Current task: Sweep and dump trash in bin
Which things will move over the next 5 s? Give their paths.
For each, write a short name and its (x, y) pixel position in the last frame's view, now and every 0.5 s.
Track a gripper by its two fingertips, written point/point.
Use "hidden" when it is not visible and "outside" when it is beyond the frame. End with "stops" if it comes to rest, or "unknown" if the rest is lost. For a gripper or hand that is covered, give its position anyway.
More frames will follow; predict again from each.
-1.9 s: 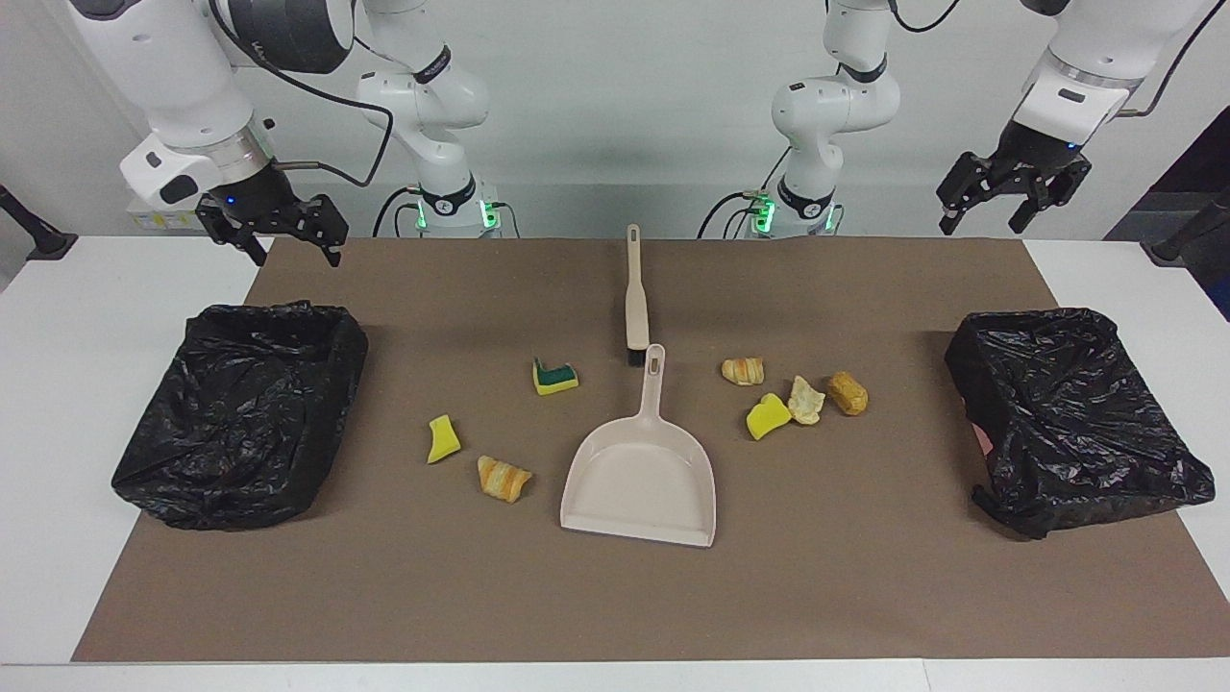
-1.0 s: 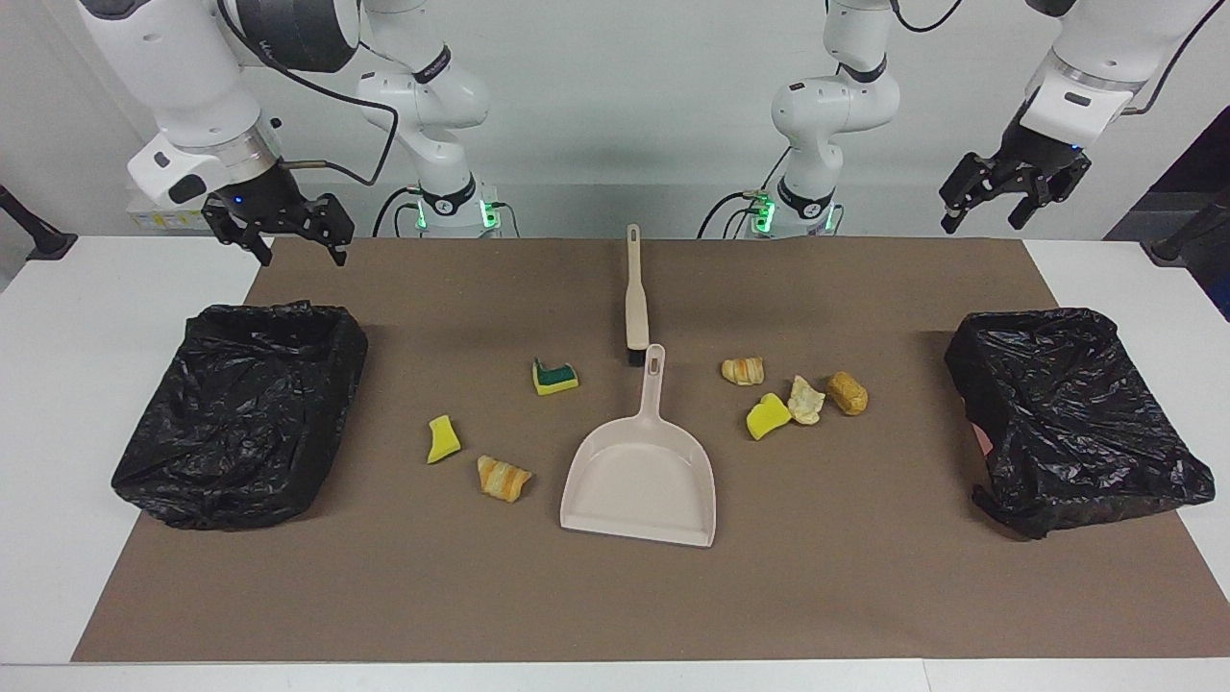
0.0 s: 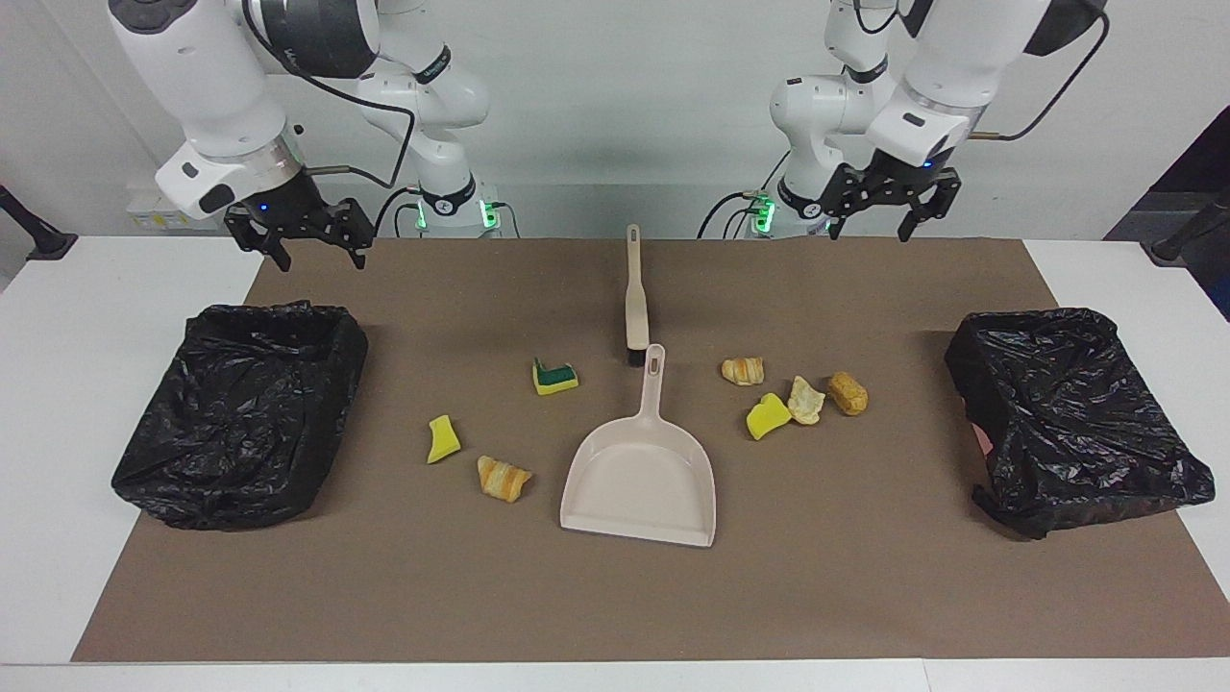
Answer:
beige dustpan: (640, 467) (640, 467) (640, 467) (640, 467) (640, 467) (640, 467) (640, 467) (633, 467) (619, 465) (621, 447) (621, 398)
beige hand brush: (636, 298) (636, 298) (636, 298) (636, 298) hidden hidden hidden (692, 296) (805, 314) (899, 334) (866, 356)
robot's left gripper: (830, 236)/(894, 238) (701, 242)/(756, 248) (631, 245)/(679, 253) (617, 261)/(662, 269) (608, 264)/(651, 272) (613, 268)/(645, 274) (640, 266)/(653, 268) (699, 251)/(713, 252) (809, 274)/(823, 272) (867, 306)/(880, 303) (836, 323)/(849, 320)
robot's right gripper: (294, 269)/(363, 267) (391, 345)/(456, 337) (490, 383)/(551, 375) (558, 396)/(616, 396) (606, 389)/(661, 396) (636, 385)/(676, 390) (637, 384)/(669, 388) (636, 382)/(654, 384) (589, 371)/(609, 367) (543, 368)/(558, 356) (532, 367)/(540, 351)

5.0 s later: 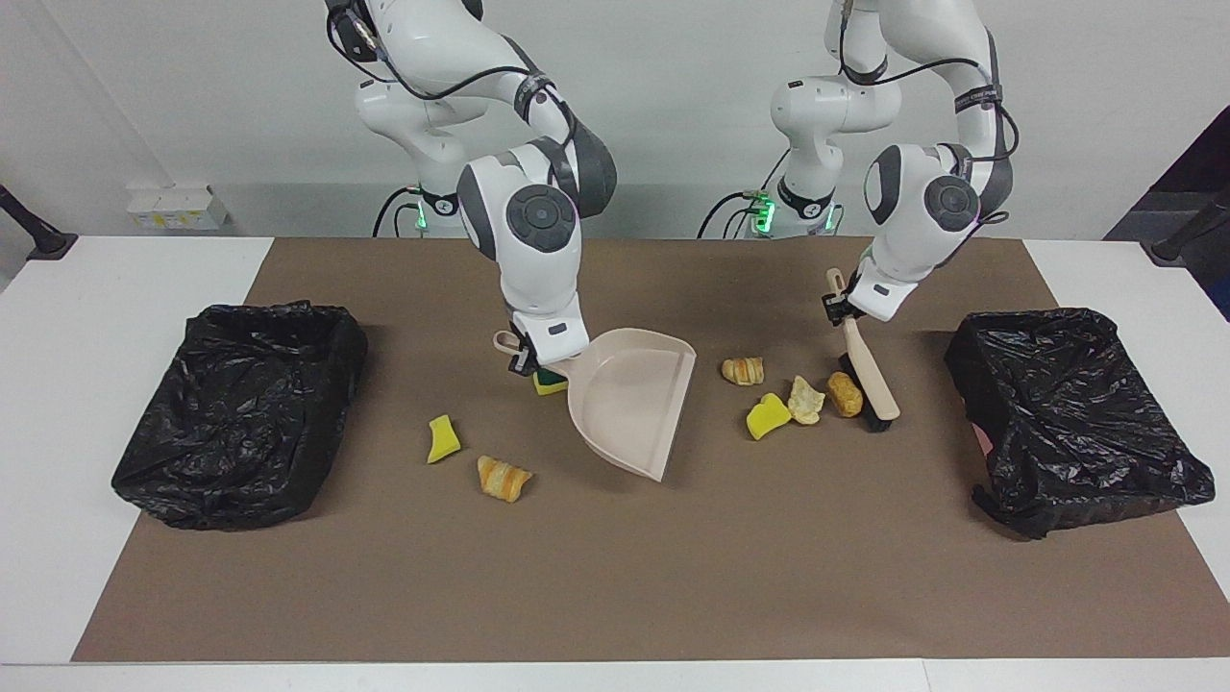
beige dustpan: (621, 394) (621, 381) (637, 375) (644, 381) (644, 381) (644, 381) (644, 381) (644, 382) (650, 396) (649, 408) (646, 409)
beige hand brush: (863, 358) (848, 359) (793, 370) (728, 355) (725, 342) (774, 355) (746, 386) (712, 357) (713, 348) (744, 335) (757, 325)
small striped bread roll: (742, 371) (742, 371) (739, 370) (703, 354) (697, 352) (699, 361) (700, 361) (683, 352) (682, 359) (704, 379) (705, 382)
large yellow sponge piece: (769, 415) (765, 415) (726, 433) (717, 438) (715, 437) (717, 423) (706, 418) (681, 396) (678, 400) (680, 415) (676, 417)
pale bread piece: (805, 400) (800, 400) (749, 409) (695, 406) (677, 411) (675, 411) (664, 410) (642, 399) (638, 407) (636, 419) (632, 421)
brown oval nugget: (846, 394) (829, 396) (773, 398) (701, 375) (676, 370) (673, 369) (673, 369) (662, 362) (659, 369) (661, 379) (657, 380)
robot's left gripper: (834, 323)/(847, 321) (803, 334)/(816, 333) (745, 329)/(758, 329) (691, 311)/(704, 312) (725, 301)/(739, 302) (786, 348)/(800, 350) (748, 350)/(762, 353) (693, 309)/(706, 309) (693, 312)/(705, 312) (722, 292)/(734, 292) (736, 283)/(748, 282)
robot's right gripper: (533, 367)/(540, 351) (550, 364)/(552, 348) (561, 370)/(563, 354) (566, 376)/(567, 360) (567, 376)/(568, 360) (567, 376)/(568, 360) (567, 376)/(569, 360) (567, 376)/(568, 361) (571, 391)/(573, 376) (565, 398)/(567, 383) (561, 399)/(564, 384)

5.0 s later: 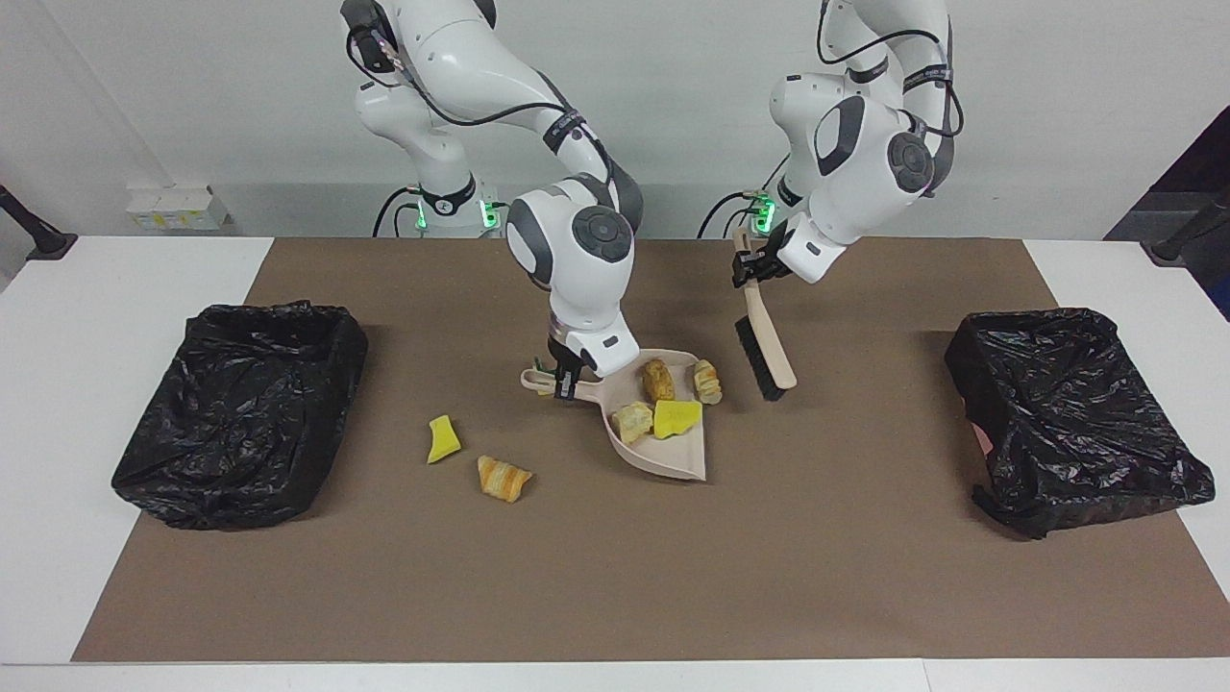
beige dustpan: (646, 409) (647, 405) (646, 400) (639, 394) (609, 390) (576, 377) (513, 368) (316, 372) (192, 382) (176, 391) (139, 379)
beige hand brush: (759, 325) (733, 331) (714, 329) (720, 334) (747, 317) (727, 304) (697, 298) (672, 302) stops
small striped bread roll: (705, 383) (701, 378) (691, 372) (676, 373) (648, 365) (622, 350) (561, 339) (375, 345) (260, 360) (254, 378) (238, 404)
large yellow sponge piece: (676, 417) (676, 411) (675, 406) (670, 405) (640, 400) (612, 389) (550, 380) (356, 385) (236, 396) (233, 413) (236, 429)
pale bread piece: (632, 421) (634, 417) (631, 412) (625, 407) (594, 402) (562, 393) (498, 385) (297, 386) (177, 392) (177, 404) (245, 404)
brown oval nugget: (657, 381) (657, 376) (656, 371) (647, 369) (615, 361) (589, 347) (527, 336) (338, 339) (223, 350) (221, 363) (247, 373)
robot's left gripper: (737, 283)/(749, 282) (717, 295)/(729, 295) (692, 293)/(704, 294) (701, 299)/(713, 300) (726, 279)/(740, 279) (674, 252)/(688, 251) (653, 268)/(665, 267) (646, 271)/(658, 271) (644, 275)/(665, 274) (666, 304)/(711, 297) (753, 336)/(802, 329)
robot's right gripper: (561, 399)/(564, 384) (565, 400)/(568, 385) (562, 391)/(564, 376) (559, 388)/(561, 373) (522, 383)/(525, 367) (418, 363)/(423, 345) (274, 360)/(279, 341) (107, 352)/(119, 334) (61, 341)/(77, 325) (44, 314)/(63, 298) (18, 298)/(37, 281)

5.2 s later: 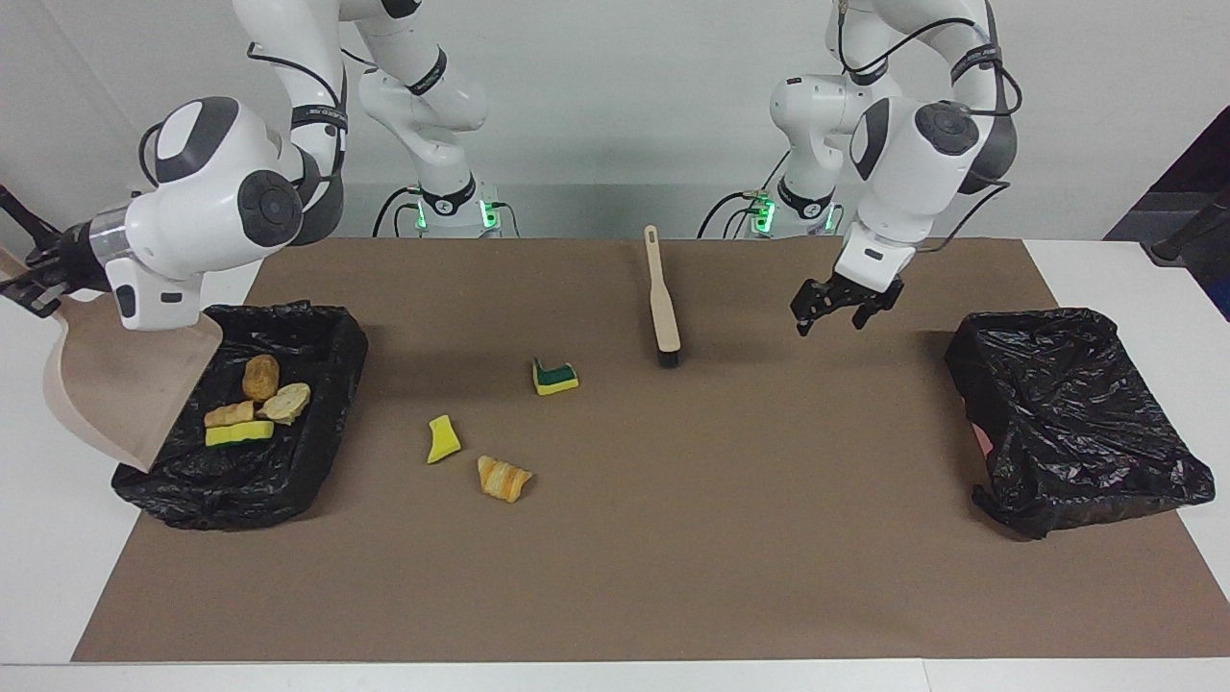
beige dustpan: (121, 371) (144, 363) (260, 379) (401, 420) (526, 476) (578, 490) (599, 490) (642, 488) stops
robot's left gripper: (801, 333)/(852, 326) (869, 304)/(929, 298) (920, 271)/(984, 268) (923, 261)/(987, 259) (931, 238)/(997, 237) (931, 237)/(998, 236) (933, 239)/(1000, 239) (934, 285)/(1002, 286) (873, 350)/(941, 356) (752, 381)/(815, 388) (650, 411)/(708, 421)
robot's right gripper: (6, 291)/(24, 273) (40, 285)/(57, 267) (167, 331)/(181, 313) (309, 395)/(322, 380) (450, 404)/(467, 394) (555, 401)/(574, 399) (620, 404)/(637, 404) (626, 414)/(670, 412) (608, 373)/(664, 371) (607, 312)/(660, 309) (632, 281)/(679, 277)

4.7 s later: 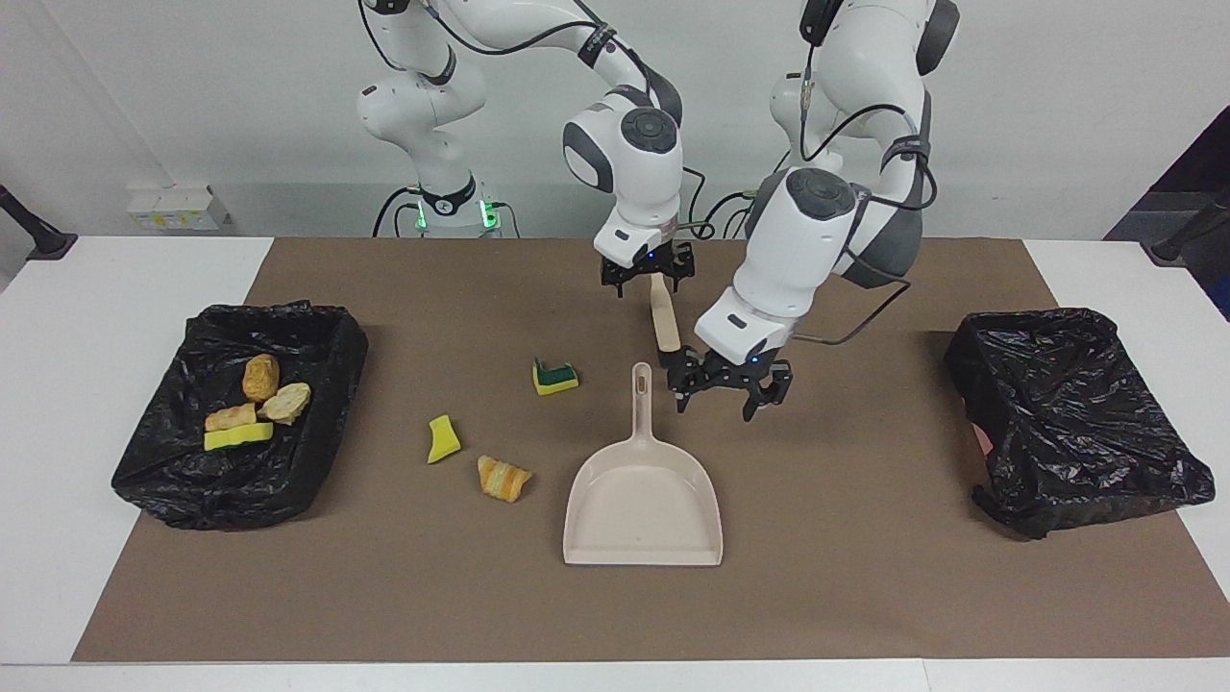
beige dustpan: (642, 488) (642, 488) (642, 488) (647, 490) (673, 497) (695, 489) (696, 468) (694, 397) (690, 382) (688, 371) (685, 374)
beige hand brush: (663, 302) (663, 302) hidden hidden hidden (549, 319) (511, 340) (385, 414) (457, 433) (516, 448) (610, 397)
small yellow sponge piece: (444, 438) (444, 438) (444, 438) (444, 438) (444, 438) (444, 438) (444, 438) (445, 438) (491, 436) (528, 433) (620, 383)
orange striped croissant piece: (504, 479) (504, 479) (504, 479) (504, 479) (504, 479) (504, 479) (504, 479) (504, 479) (531, 478) (555, 476) (672, 400)
robot's left gripper: (688, 407)/(748, 415) (622, 404)/(676, 415) (621, 405)/(670, 415) (634, 409)/(656, 413) (671, 419)/(690, 424) (753, 407)/(769, 420) (769, 376)/(778, 392) (765, 345)/(772, 360) (764, 335)/(770, 350) (762, 334)/(768, 348) (753, 331)/(762, 344)
robot's right gripper: (622, 295)/(672, 291) (633, 278)/(674, 274) (646, 275)/(658, 274) (645, 275)/(657, 274) (614, 257)/(626, 259) (550, 281)/(563, 284) (431, 340)/(446, 341) (379, 379)/(394, 378) (445, 409)/(460, 406) (525, 388)/(538, 382) (602, 341)/(614, 334)

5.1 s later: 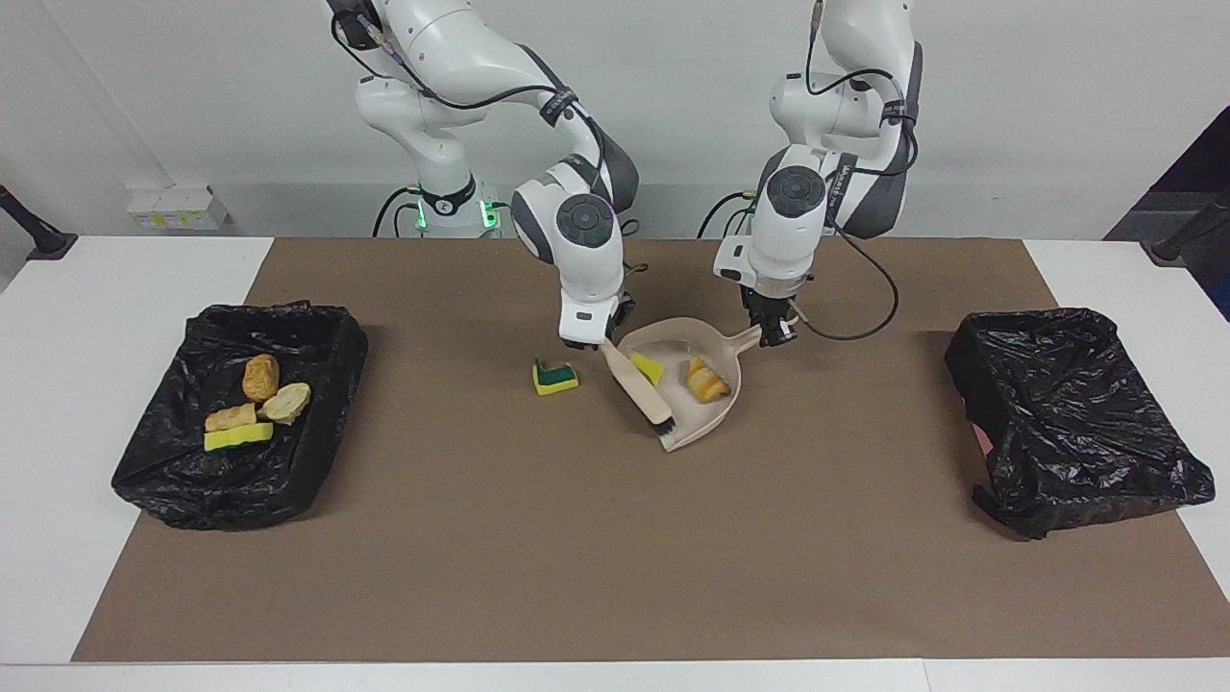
beige dustpan: (684, 375) (682, 373) (680, 371) (680, 371) (680, 371) (680, 372) (680, 378) (707, 388) (850, 413) (951, 421) (1149, 383)
beige hand brush: (636, 383) (573, 362) (513, 365) (492, 364) (547, 372) (599, 354) (598, 339) (587, 331) (591, 307) (627, 296) (657, 302)
green and yellow sponge piece: (555, 379) (555, 379) (555, 379) (556, 378) (588, 365) (656, 336) (666, 343) (690, 351) (805, 374) (892, 386) (1094, 363)
small yellow sponge piece: (646, 369) (601, 399) (541, 401) (534, 398) (578, 391) (643, 374) (646, 373) (672, 383) (805, 417) (903, 430) (1120, 402)
orange striped croissant piece: (705, 379) (687, 362) (684, 359) (684, 359) (684, 360) (687, 363) (697, 370) (724, 378) (854, 398) (944, 403) (1153, 373)
robot's left gripper: (752, 330)/(761, 343) (753, 331)/(761, 344) (752, 331)/(760, 344) (752, 331)/(760, 345) (751, 331)/(759, 345) (751, 332)/(759, 346) (748, 335)/(757, 348) (778, 343)/(791, 355) (900, 330)/(920, 340) (1019, 321)/(1041, 326) (1136, 295)/(1162, 299)
robot's right gripper: (608, 335)/(619, 328) (544, 320)/(558, 315) (483, 319)/(497, 317) (495, 334)/(508, 331) (569, 324)/(581, 321) (615, 304)/(628, 300) (571, 295)/(584, 293) (545, 278)/(559, 277) (586, 261)/(600, 260) (638, 260)/(650, 260) (645, 266)/(658, 265)

